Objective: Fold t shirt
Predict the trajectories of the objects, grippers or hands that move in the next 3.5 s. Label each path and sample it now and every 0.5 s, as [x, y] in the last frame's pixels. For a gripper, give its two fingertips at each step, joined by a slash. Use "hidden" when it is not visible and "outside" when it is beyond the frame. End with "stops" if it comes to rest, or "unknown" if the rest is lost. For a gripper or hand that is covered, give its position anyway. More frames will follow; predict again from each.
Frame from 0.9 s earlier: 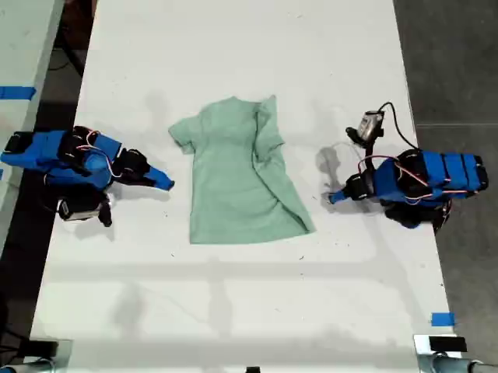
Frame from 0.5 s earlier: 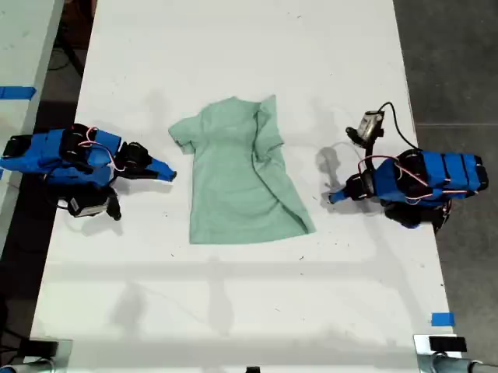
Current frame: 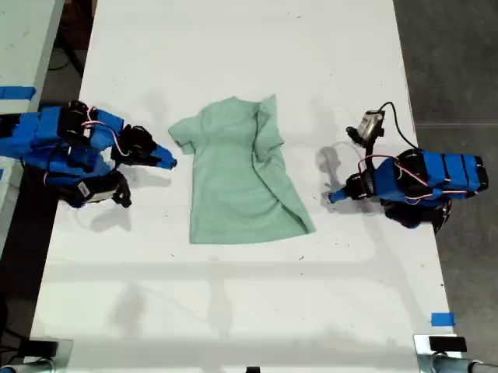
light green t-shirt: [238, 174] [238, 174] [238, 174] [239, 174] [239, 177] [247, 178] stops
robot's left gripper: [174, 170]/[174, 170] [190, 128]/[199, 127] [179, 131]/[190, 129] [181, 143]/[188, 143] [185, 140]/[186, 140] [224, 132]/[226, 132] [226, 140]/[244, 143] [182, 124]/[197, 118]

